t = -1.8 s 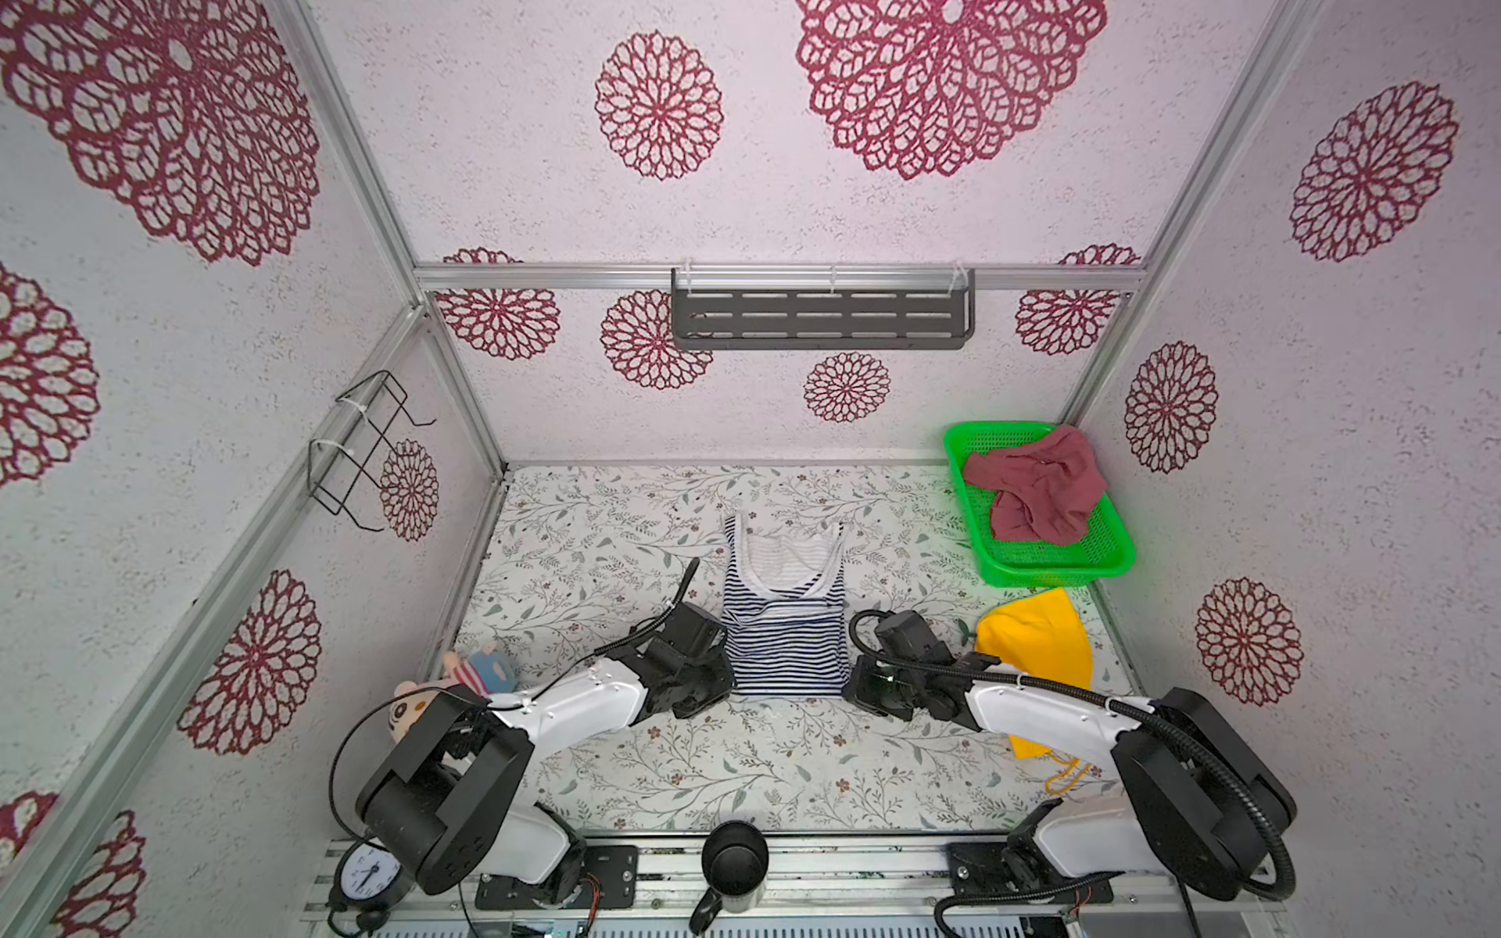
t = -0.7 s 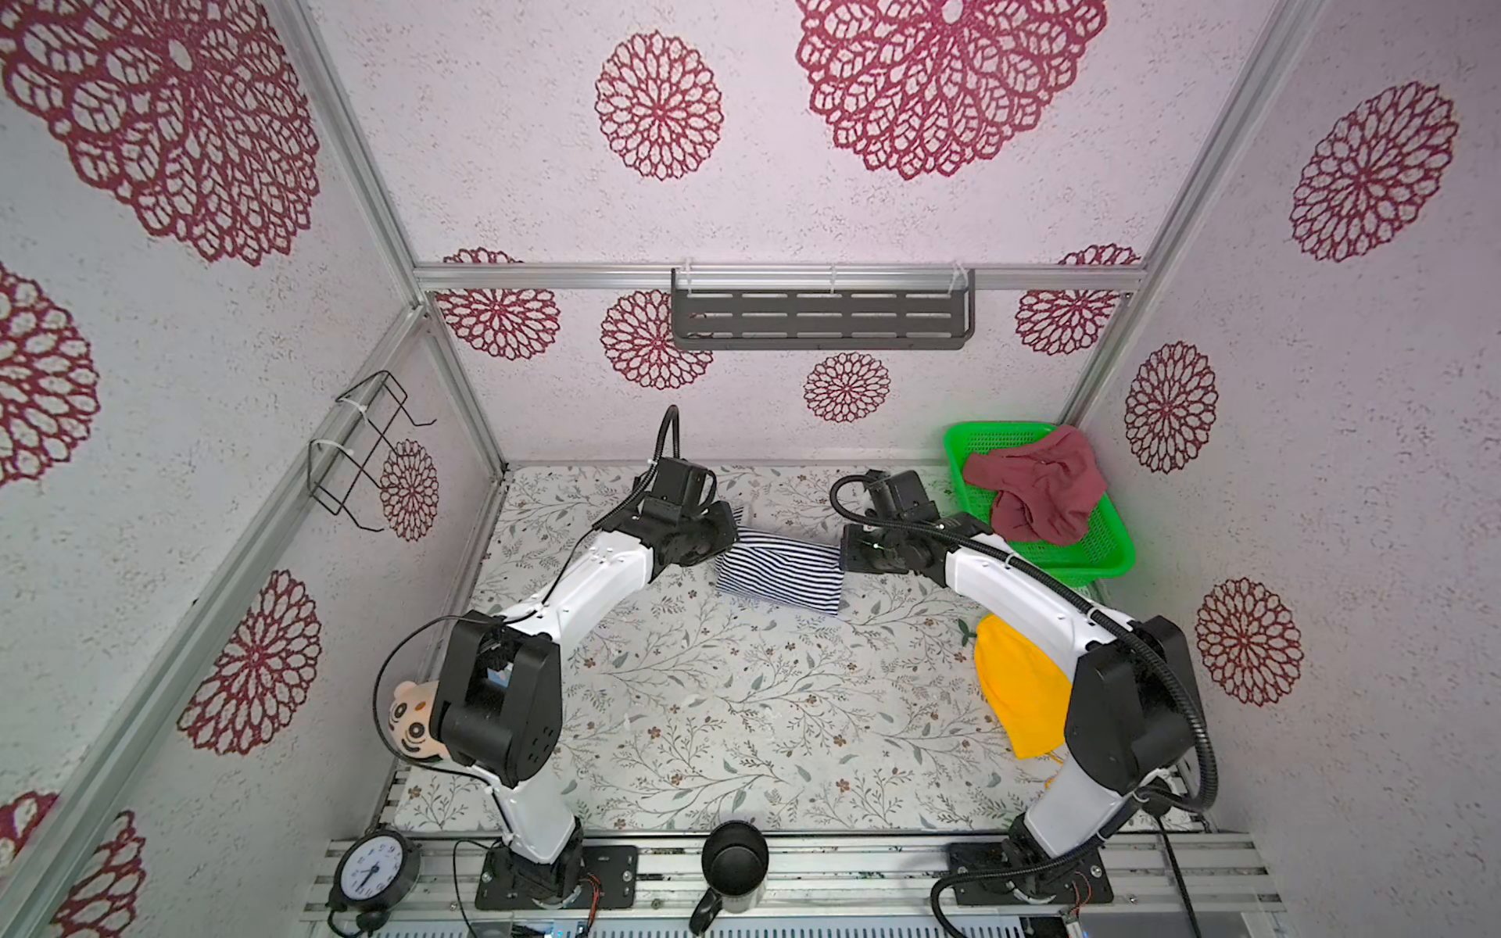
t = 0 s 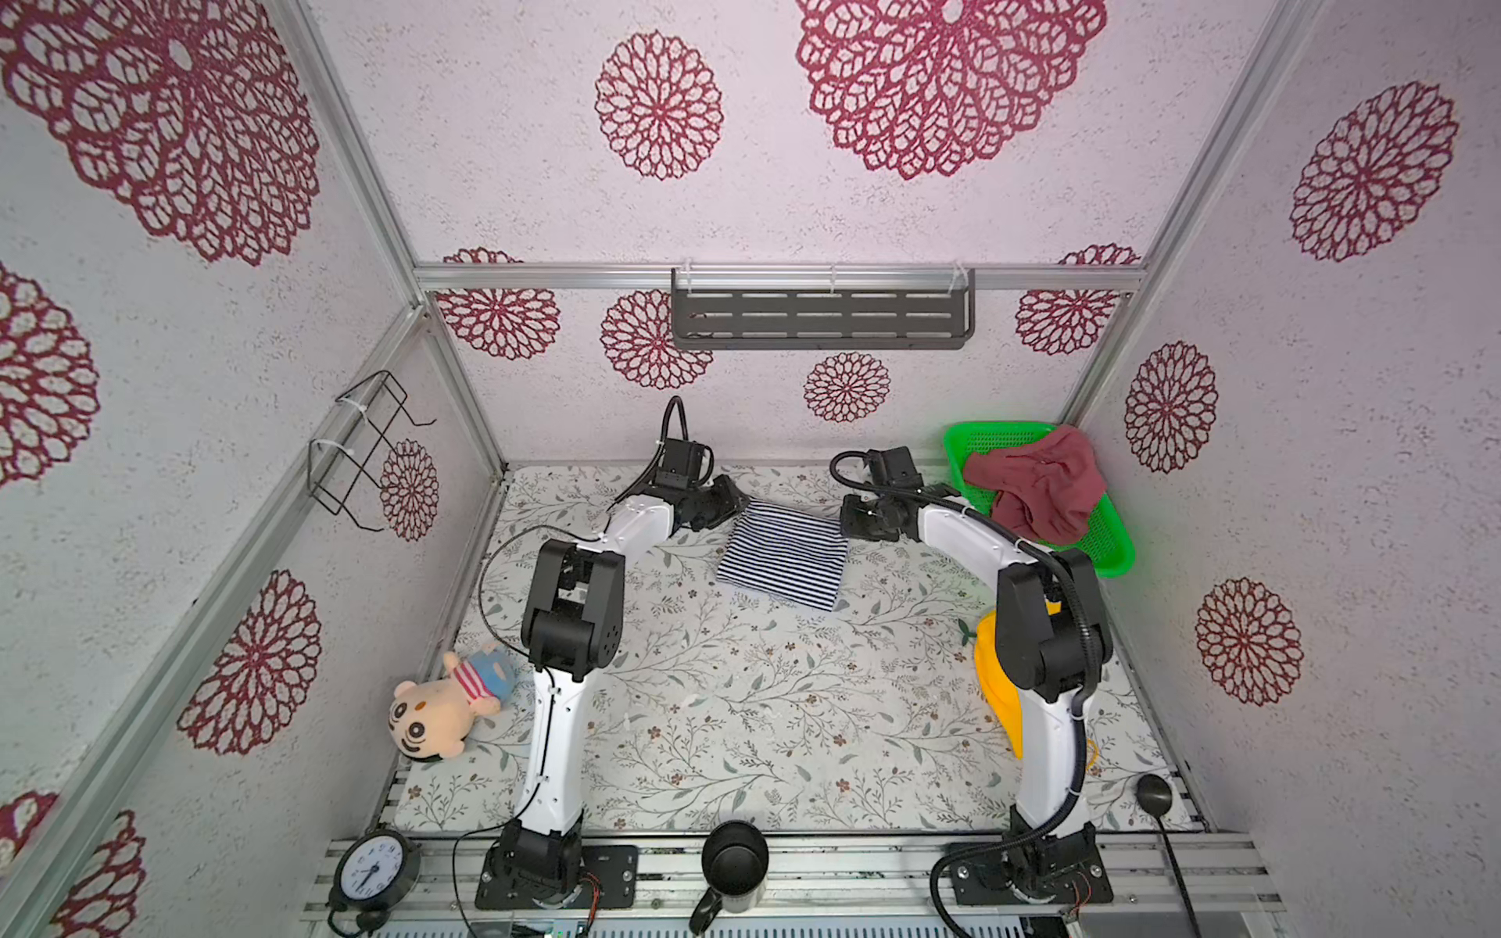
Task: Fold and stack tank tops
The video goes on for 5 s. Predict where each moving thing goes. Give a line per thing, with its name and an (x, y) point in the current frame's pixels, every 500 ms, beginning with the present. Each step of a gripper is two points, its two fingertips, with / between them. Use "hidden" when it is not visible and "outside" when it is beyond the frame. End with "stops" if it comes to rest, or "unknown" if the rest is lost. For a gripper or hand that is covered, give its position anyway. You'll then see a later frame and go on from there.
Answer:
navy and white striped tank top: (783, 556) (783, 556) (783, 556) (783, 556) (759, 537) (683, 529) (640, 526) (596, 525) (582, 525) stops
robot's left gripper: (735, 507)/(747, 499) (695, 516)/(732, 498) (723, 550)/(760, 533) (742, 551)/(755, 544) (726, 536)/(729, 535) (643, 509)/(646, 507) (605, 511)/(608, 510) (550, 518)/(553, 517) (531, 533)/(553, 519) (495, 530)/(543, 504) (563, 551)/(620, 535)
robot's right gripper: (844, 522)/(849, 523) (838, 532)/(880, 544) (830, 556)/(859, 572) (821, 553)/(834, 563) (802, 530)/(803, 531) (717, 524)/(723, 525) (742, 512)/(781, 522) (901, 475)/(947, 485) (1051, 504)/(1093, 526) (1035, 502)/(1083, 526) (1023, 508)/(1050, 523)

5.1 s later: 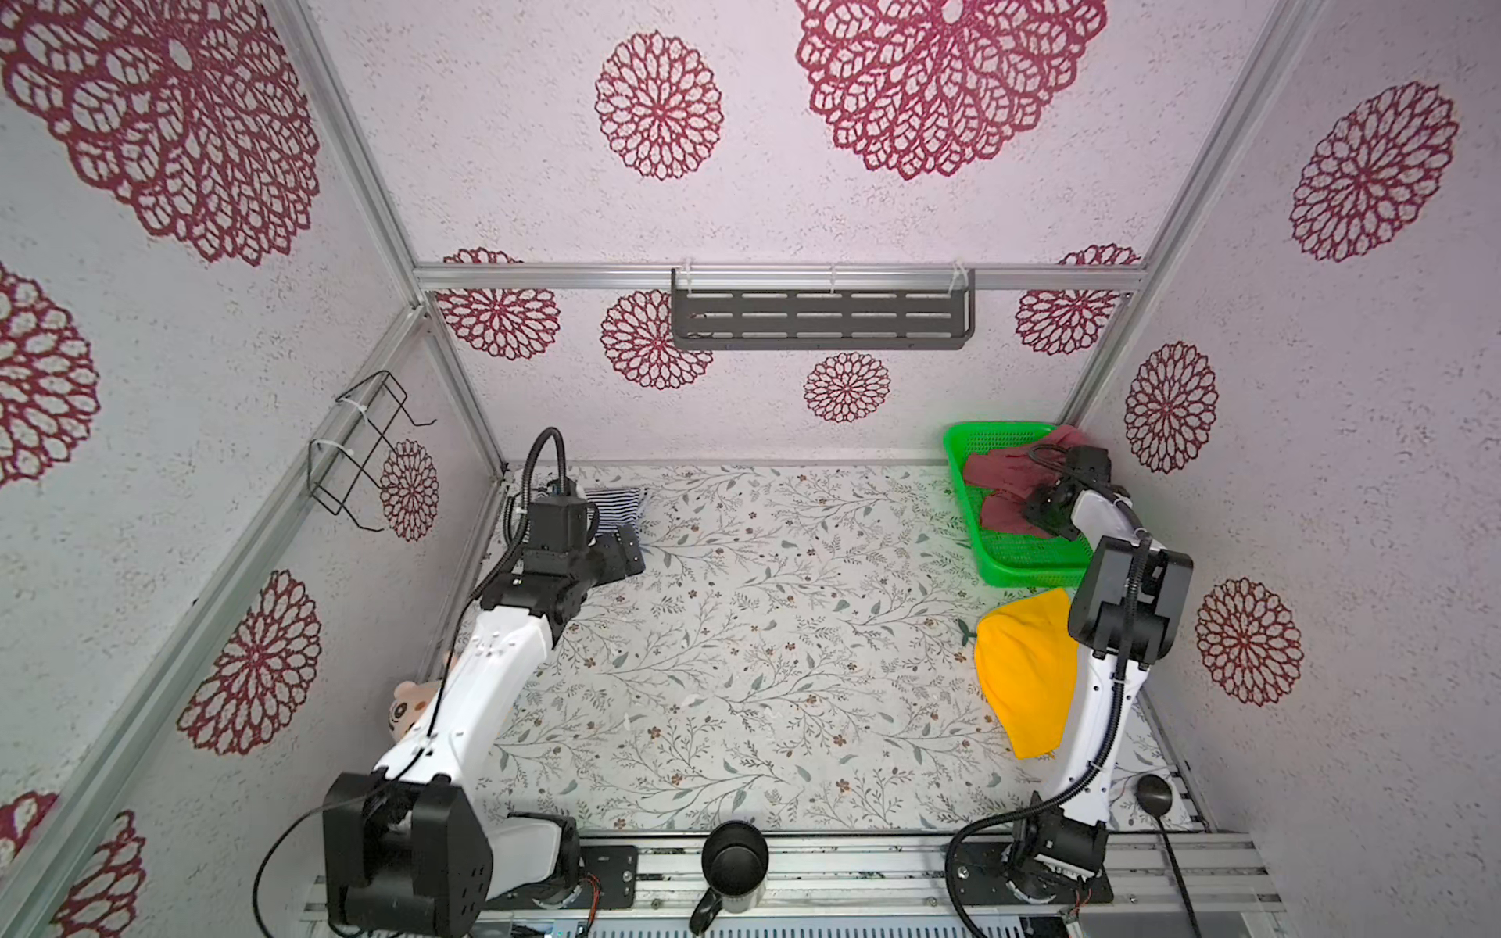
dusty red tank top: (1034, 481) (1044, 469) (870, 476) (783, 537) (767, 581) (760, 570) stops
robot's left gripper: (577, 556)/(633, 540) (654, 547)/(707, 536) (680, 540)/(732, 532) (676, 601)/(711, 588) (694, 624)/(721, 606) (688, 607)/(708, 578) (705, 579)/(718, 555) (706, 579)/(717, 559) (717, 564)/(718, 564) (707, 572)/(707, 572) (699, 575)/(713, 552)
robot's right gripper: (1035, 513)/(1042, 516) (1065, 417)/(1066, 418) (895, 405)/(897, 405) (807, 512)/(809, 512) (758, 507)/(767, 507) (802, 555)/(838, 557) (837, 595)/(873, 593) (848, 598)/(884, 596) (786, 594)/(809, 590) (764, 596)/(784, 599) (773, 601)/(774, 601)

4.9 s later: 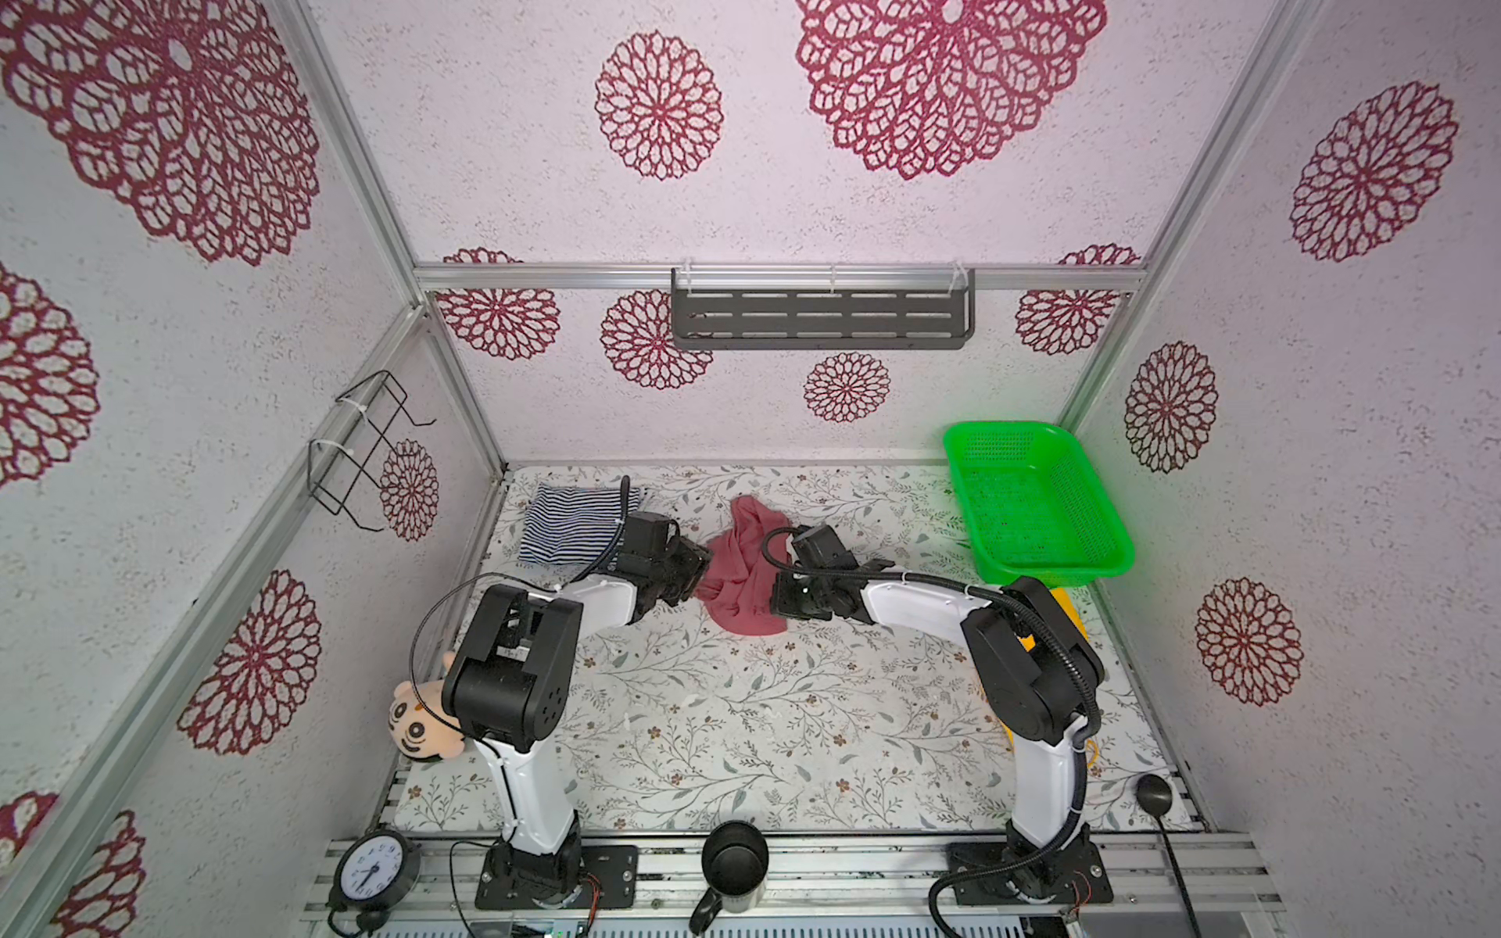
dusty red tank top: (758, 570) (758, 570) (758, 577) (754, 538) (753, 556) (790, 575) (783, 602) (776, 624) (773, 624) stops
robot's left gripper: (701, 573)/(712, 553) (709, 581)/(722, 560) (715, 567)/(716, 566) (660, 438)/(661, 437) (609, 457)/(611, 456) (645, 475)/(647, 474) (642, 483)/(644, 482) (648, 631)/(650, 630) (627, 656)/(640, 646) (611, 677)/(627, 660) (609, 671)/(624, 654)
robot's right gripper: (773, 601)/(774, 601) (775, 601)/(776, 601) (785, 602)/(786, 602) (877, 526)/(879, 526) (943, 501)/(945, 501) (920, 510)/(921, 509) (929, 515)/(930, 515) (920, 614)/(954, 615) (894, 697)/(930, 702) (876, 638)/(878, 638) (889, 599)/(912, 601)

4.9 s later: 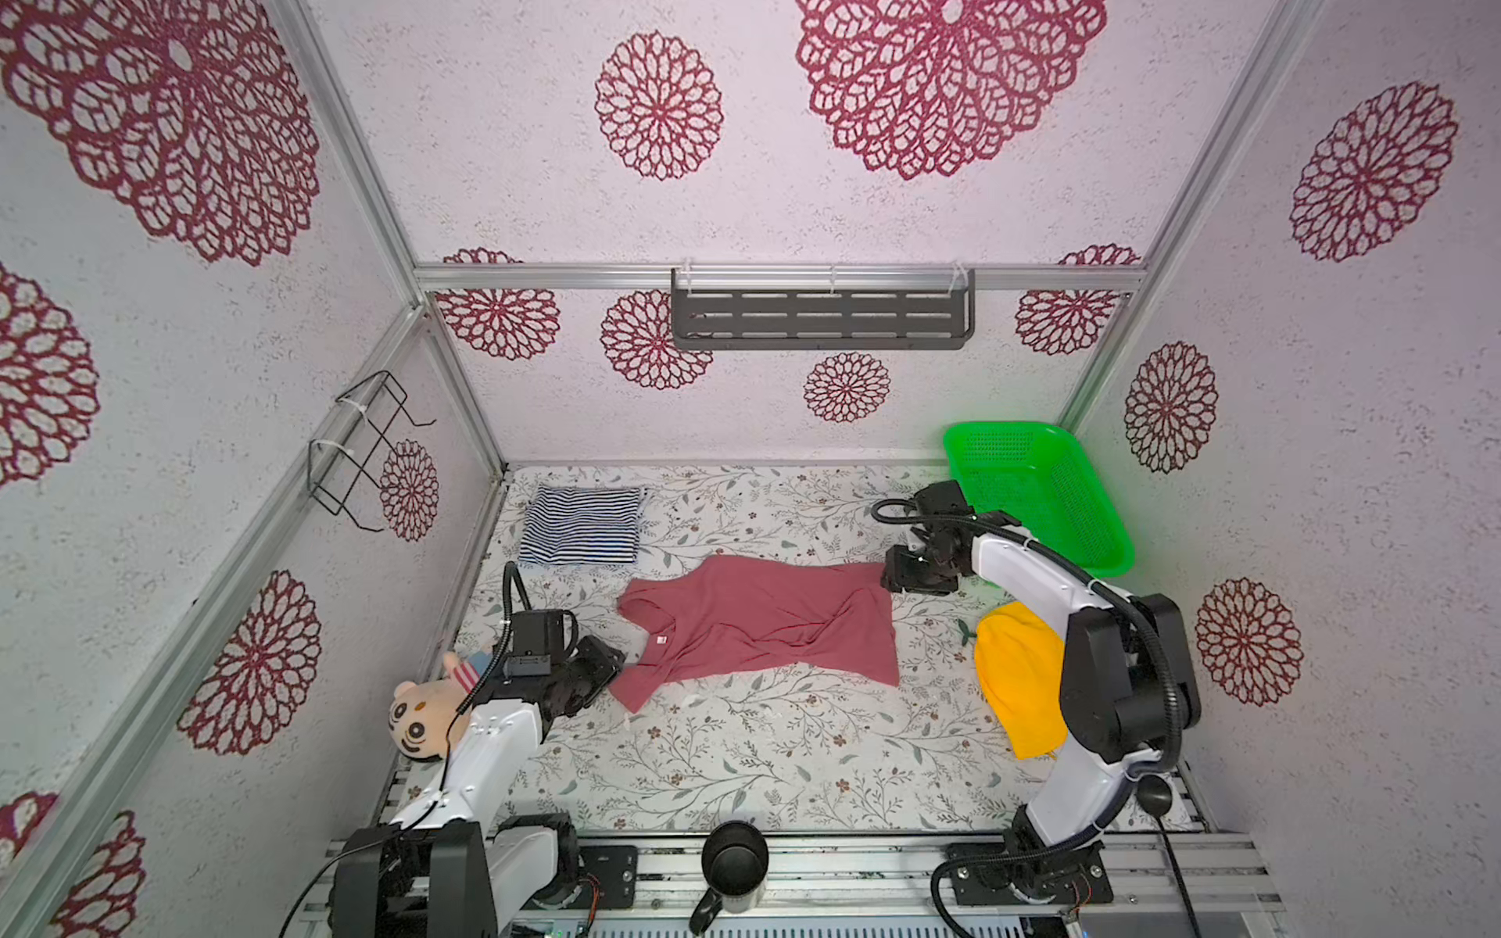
robot's right gripper: (881, 583)/(909, 585) (891, 654)/(902, 655) (883, 647)/(893, 648) (899, 646)/(900, 646) (887, 644)/(904, 646) (883, 649)/(894, 651) (892, 649)/(894, 649) (882, 651)/(895, 653) (889, 651)/(890, 651) (898, 627)/(899, 627) (919, 723)/(920, 723)

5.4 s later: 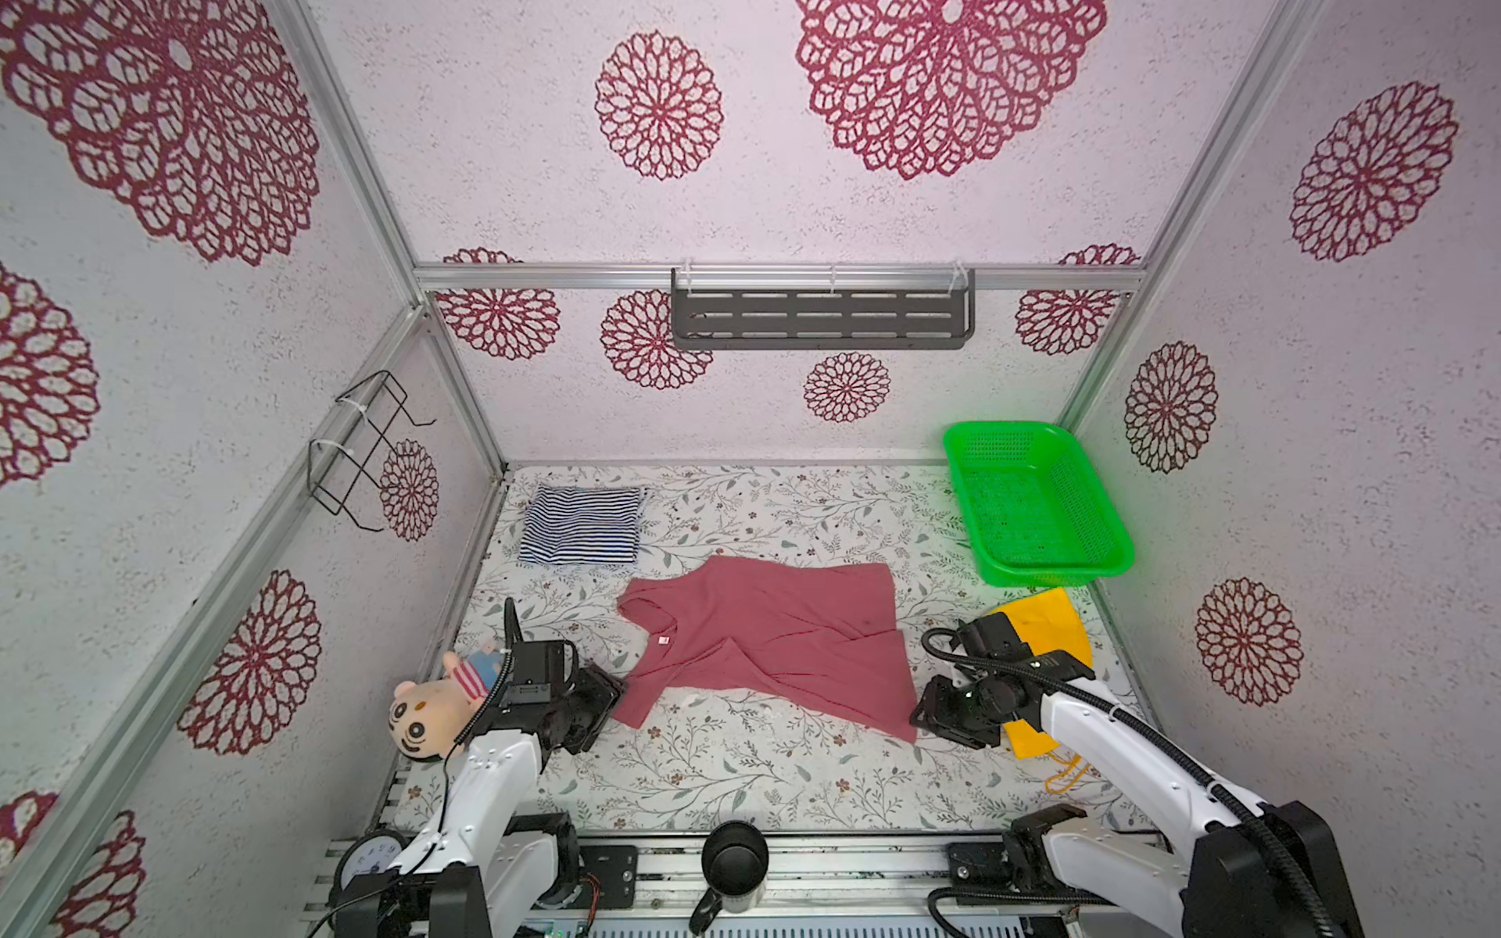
dusty red tank top: (774, 635) (774, 635) (774, 635) (773, 631) (758, 613) (747, 589) (772, 539) (789, 490) (785, 602) (783, 647) (783, 647)
robot's left gripper: (608, 718)/(628, 686) (619, 715)/(638, 682) (611, 753)/(638, 711) (640, 729)/(647, 718) (598, 609)/(599, 608) (558, 547)/(559, 546) (594, 435)/(595, 434) (619, 519)/(619, 518) (592, 691)/(617, 667) (630, 667)/(654, 650) (662, 624)/(688, 609)
robot's right gripper: (911, 722)/(935, 732) (894, 732)/(916, 745) (900, 733)/(901, 734) (903, 735)/(904, 736) (926, 631)/(928, 632) (951, 566)/(953, 566) (925, 432)/(926, 432) (933, 525)/(934, 525) (932, 672)/(965, 687) (919, 720)/(925, 720) (903, 679)/(915, 681)

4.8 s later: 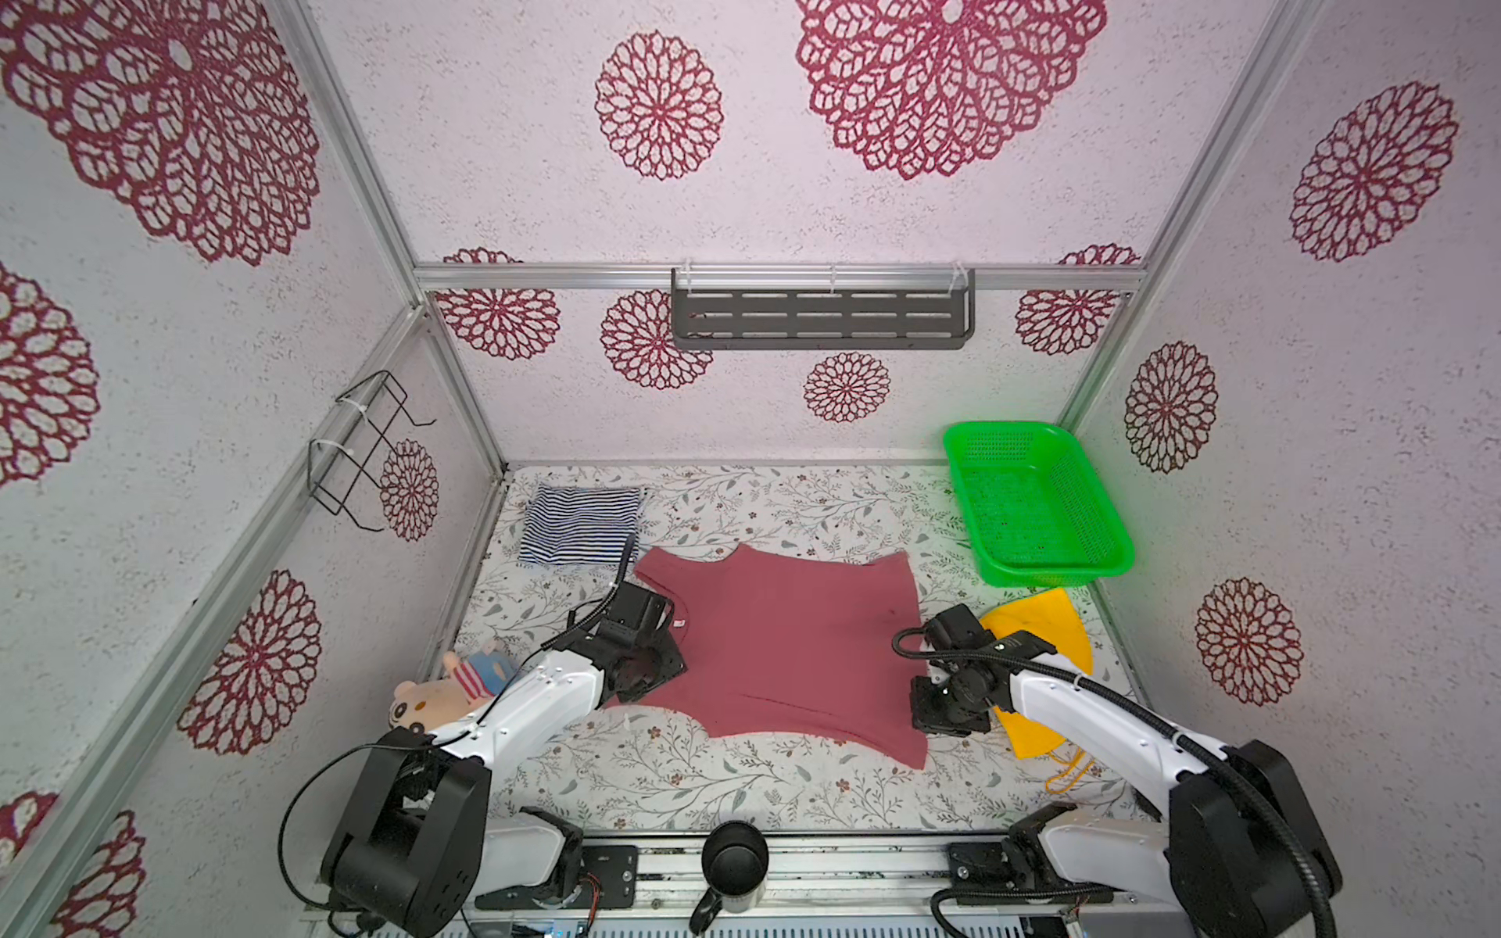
dusty red tank top: (783, 647) (783, 647) (790, 631) (788, 626) (793, 624) stops
robot's left gripper: (654, 675)/(680, 659) (677, 596)/(701, 582) (720, 545)/(740, 530) (761, 522)/(788, 508) (711, 556)/(746, 541) (693, 577)/(723, 561) (686, 621)/(717, 602) (669, 631)/(702, 610) (662, 660)/(695, 637) (691, 672)/(726, 653) (710, 713)/(740, 696)
robot's right gripper: (913, 724)/(926, 726) (905, 634)/(913, 635) (900, 652)/(907, 652) (869, 676)/(883, 677) (887, 645)/(898, 646) (903, 640)/(913, 641) (913, 568)/(933, 570) (883, 689)/(892, 689) (907, 656)/(918, 659) (934, 680)/(962, 685) (936, 725)/(950, 730)

